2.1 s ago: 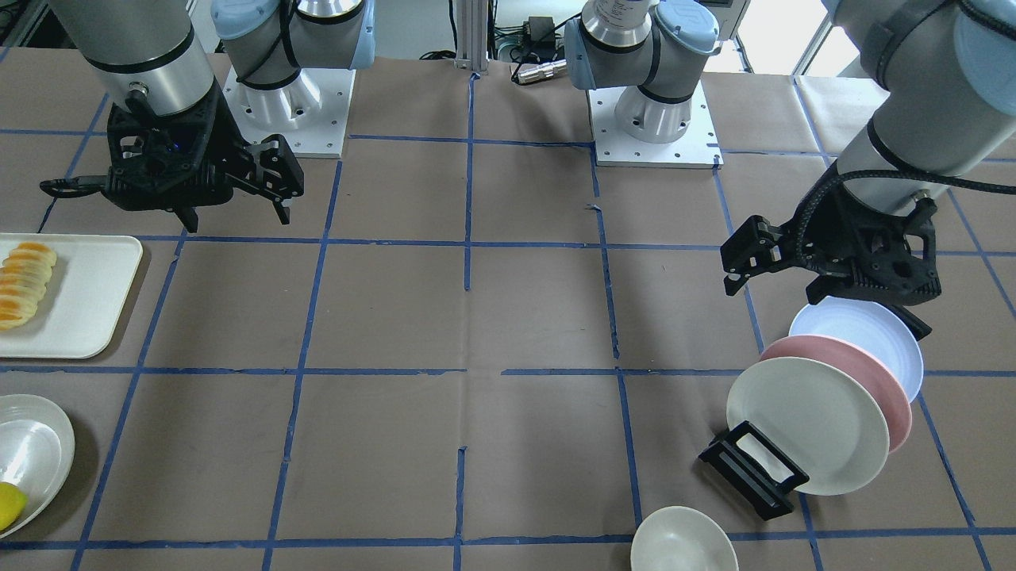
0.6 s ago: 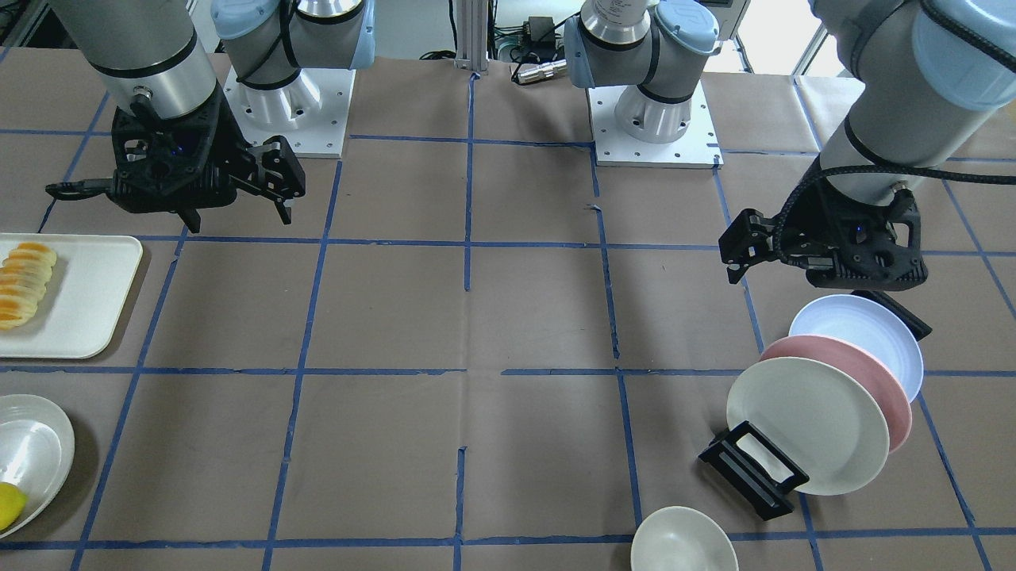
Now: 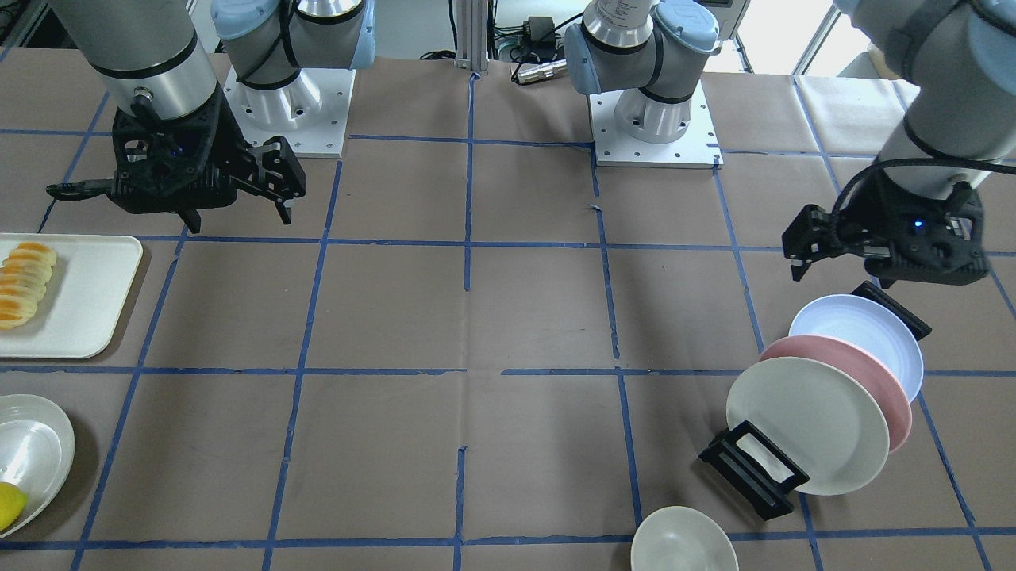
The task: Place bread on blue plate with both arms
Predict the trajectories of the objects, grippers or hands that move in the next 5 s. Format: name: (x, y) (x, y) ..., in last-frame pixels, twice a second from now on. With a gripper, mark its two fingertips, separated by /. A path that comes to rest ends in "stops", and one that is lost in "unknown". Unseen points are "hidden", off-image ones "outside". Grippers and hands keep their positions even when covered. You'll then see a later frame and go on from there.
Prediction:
blue plate: (856, 354) (856, 354) (856, 354) (856, 354) (856, 354) (856, 354) (856, 354) (857, 355) (858, 354) (869, 337) (874, 298)
robot's left gripper: (878, 283)/(798, 275) (980, 280)/(905, 263) (990, 306)/(926, 286) (981, 358)/(923, 336) (964, 398)/(912, 375) (942, 407)/(893, 384) (927, 408)/(881, 384) (915, 403)/(883, 388) (915, 395)/(911, 393) (935, 370)/(932, 369) (945, 332)/(941, 331)
robot's right gripper: (289, 223)/(206, 230) (289, 223)/(205, 230) (288, 223)/(205, 231) (278, 225)/(195, 232) (226, 236)/(144, 242) (124, 260)/(59, 260) (54, 256)/outside (27, 290)/outside (27, 301)/outside (31, 305)/outside (11, 304)/(2, 304)

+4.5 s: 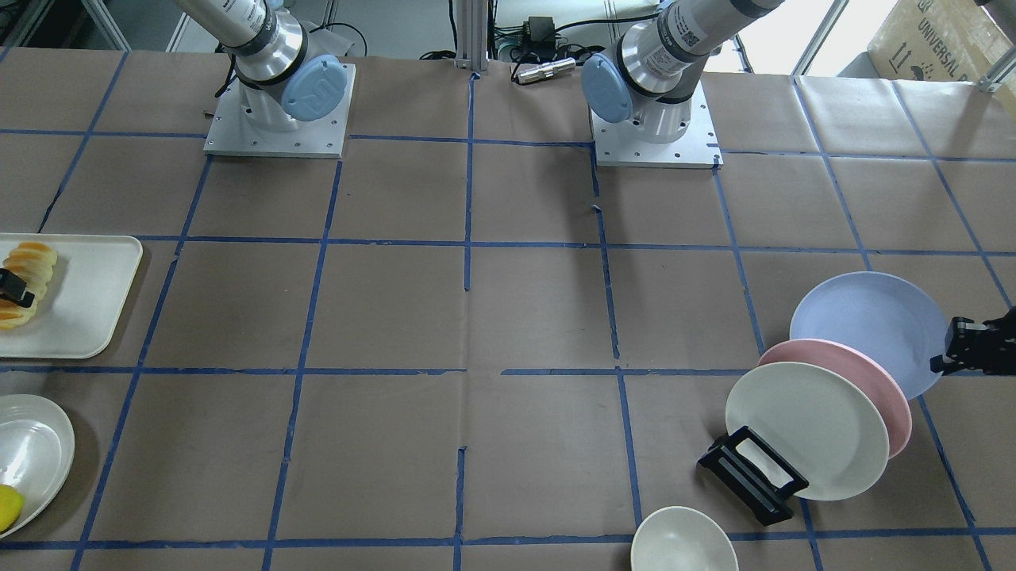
striped bread loaf: (22, 284) hidden hidden hidden hidden (196, 268) (248, 279) (301, 289) (351, 330) (401, 373) (437, 401)
blue plate: (870, 336) (874, 296) (878, 255) (818, 257) (733, 273) (649, 297) (563, 348) (478, 399) stops
robot's left gripper: (935, 368)/(932, 367) (945, 330)/(942, 329) (951, 276)/(947, 274) (922, 258)/(918, 257) (831, 281)/(828, 280) (717, 326)/(714, 325) (598, 390)/(595, 390) (536, 390)/(523, 391) (591, 374)/(535, 374) (733, 347)/(668, 337) (809, 304)/(736, 294)
robot's right gripper: (30, 305)/outside (9, 304)/(1, 304) outside outside (101, 279)/(91, 280) (206, 274)/(197, 275) (249, 265)/(241, 267) (303, 283)/(296, 285) (352, 336)/(345, 338) (427, 397)/(420, 400) (483, 427)/(478, 430)

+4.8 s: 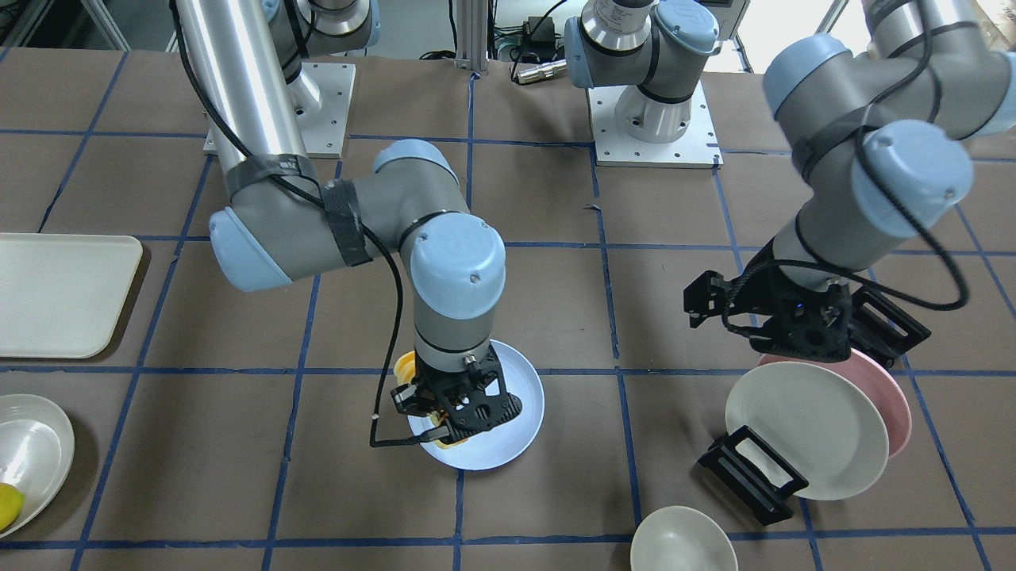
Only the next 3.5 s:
striped bread loaf: (432, 400) (447, 403) (461, 406) (476, 409) stops
robot's left gripper: (792, 313)/(721, 303) (814, 302)/(740, 292) (820, 298)/(744, 295) (793, 260)/(719, 269) (761, 242)/(692, 252) (752, 243)/(684, 252) (758, 244)/(689, 253) (758, 236)/(688, 245)
robot's right gripper: (471, 423)/(464, 426) (487, 423)/(480, 426) (496, 409)/(464, 424) (500, 400)/(439, 427) (353, 373)/(266, 392) (264, 277)/(172, 292) (259, 232)/(168, 244) (262, 229)/(172, 241)

